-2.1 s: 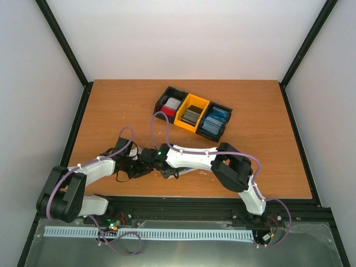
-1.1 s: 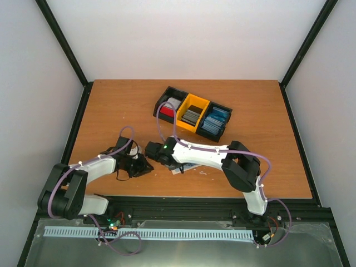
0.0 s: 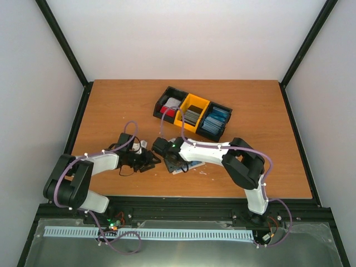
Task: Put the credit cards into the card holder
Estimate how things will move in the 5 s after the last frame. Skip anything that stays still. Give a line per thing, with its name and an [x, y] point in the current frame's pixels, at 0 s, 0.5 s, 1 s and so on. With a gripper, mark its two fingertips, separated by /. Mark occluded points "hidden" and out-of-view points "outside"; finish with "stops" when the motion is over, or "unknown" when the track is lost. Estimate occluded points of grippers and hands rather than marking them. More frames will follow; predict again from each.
robot's left gripper: [154, 166]/[160, 161] [161, 163]/[166, 158] [167, 159]/[172, 155] [167, 157]/[172, 153] [172, 151]/[178, 147] [181, 152]/[184, 148] [180, 153]/[184, 149] [180, 152]/[184, 149] [182, 152]/[182, 152] [180, 154]/[181, 153] [169, 151]/[177, 147]
robot's right gripper: [173, 166]/[185, 160] [176, 162]/[189, 159] [178, 159]/[189, 159] [178, 157]/[187, 159] [180, 158]/[188, 159] [181, 159]/[188, 159] [181, 159]/[188, 159] [181, 159]/[188, 159] [183, 158]/[191, 158] [198, 147]/[208, 147] [188, 153]/[197, 151]

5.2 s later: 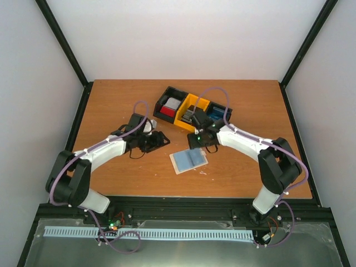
black and yellow three-bin card tray: [192, 113] [192, 113] [192, 113] [193, 114] [194, 114] [195, 114] [195, 114] [195, 114] [196, 114] [197, 117] [197, 122]
black credit card: [195, 110] [195, 110] [195, 110] [195, 110] [196, 110] [197, 110] [197, 110] [197, 110] [198, 112] [199, 115] [200, 119]
robot's left gripper: [160, 146]/[169, 142] [150, 135]/[160, 132] [155, 126]/[165, 125] [160, 116]/[170, 118] [161, 117]/[171, 118] [161, 117]/[170, 118] [151, 109]/[163, 108] [154, 98]/[164, 97] [162, 104]/[165, 104] [163, 109]/[165, 110] [164, 113]/[166, 113]
robot's right gripper: [190, 144]/[201, 141] [198, 109]/[210, 105] [214, 117]/[222, 114] [214, 119]/[220, 116] [213, 119]/[219, 116] [214, 120]/[220, 117] [208, 106]/[216, 103] [196, 106]/[204, 102] [191, 112]/[198, 108] [194, 112]/[201, 107] [194, 120]/[201, 114]

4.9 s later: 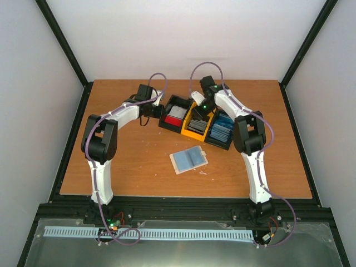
black credit card: [200, 119] [200, 119] [200, 119] [200, 118] [202, 117] [202, 116] [202, 116] [206, 108] [202, 105] [196, 107] [192, 122]
robot's left gripper: [164, 113]/[166, 113] [164, 113]/[166, 113] [164, 113]/[167, 113] [164, 113]/[167, 113] [164, 112]/[167, 113] [165, 112]/[167, 113] [165, 112]/[167, 113] [164, 113]/[172, 114] [162, 98]/[176, 98] [177, 108]/[185, 105] [176, 115]/[181, 114]
robot's right gripper: [194, 119]/[201, 113] [195, 121]/[201, 115] [196, 120]/[202, 115] [197, 119]/[202, 116] [202, 114]/[205, 111] [202, 113]/[205, 111] [204, 114]/[206, 112] [207, 109]/[207, 108] [207, 101]/[207, 101] [197, 105]/[197, 105] [196, 114]/[197, 114]

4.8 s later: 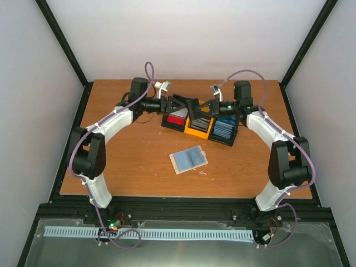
black credit card: [194, 109] [188, 147] [188, 155] [193, 127] [197, 111] [197, 105] [196, 101] [196, 96] stops
robot's left gripper: [181, 109]/[185, 107] [164, 141]/[172, 141] [160, 153]/[168, 153] [172, 127]/[178, 127] [186, 104]/[190, 101] [192, 104]/[193, 102] [193, 100]/[193, 100] [193, 96]/[193, 96] [192, 94]/[192, 94] [192, 96]/[192, 96] [191, 97]/[191, 97]
robot's right gripper: [196, 109]/[196, 109] [189, 146]/[189, 146] [189, 154]/[189, 154] [194, 127]/[194, 127] [199, 111]/[199, 111] [198, 104]/[198, 104] [197, 100]/[198, 102] [208, 89]/[207, 92] [206, 87]/[204, 90] [204, 87]/[203, 89] [203, 88]/[202, 89]

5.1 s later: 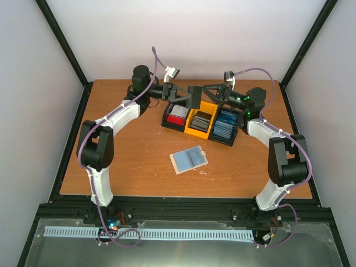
robot's right gripper: [202, 88]/[202, 89] [201, 87]/[200, 88] [200, 87]/[199, 88] [197, 91]/[196, 92] [203, 88]/[202, 90] [202, 90]/[201, 91] [201, 89]/[200, 91] [201, 89]/[200, 91] [200, 90]/[200, 90] [197, 99]/[199, 99] [195, 103]/[195, 103]

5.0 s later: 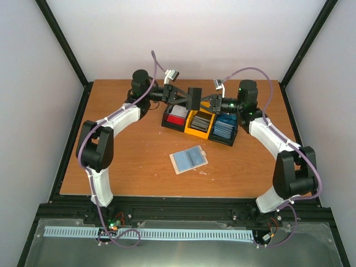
black credit card: [194, 99] [197, 98] [199, 99] [190, 98] [185, 101] [180, 105] [175, 102] [173, 104] [174, 109] [176, 113] [189, 134]
dark printed credit card: hidden hidden [202, 99] [209, 99] [201, 110] [201, 117] stops
robot's left gripper: [191, 98]/[191, 98] [194, 98]/[194, 97] [195, 99]/[196, 98] [187, 97]/[187, 97] [181, 99]/[181, 99] [177, 105]/[177, 105] [171, 99]/[171, 99] [170, 103]/[170, 103] [172, 106]/[172, 106] [172, 113]/[172, 113] [168, 131]/[176, 129]
robot's right gripper: [195, 103]/[195, 103] [198, 102]/[198, 102] [202, 102]/[202, 103] [210, 100]/[210, 100] [201, 115]/[202, 115] [203, 116]/[203, 116] [204, 116]/[205, 116] [199, 118]/[205, 117] [180, 108]/[187, 107] [176, 113]/[176, 113] [187, 130]/[187, 130]

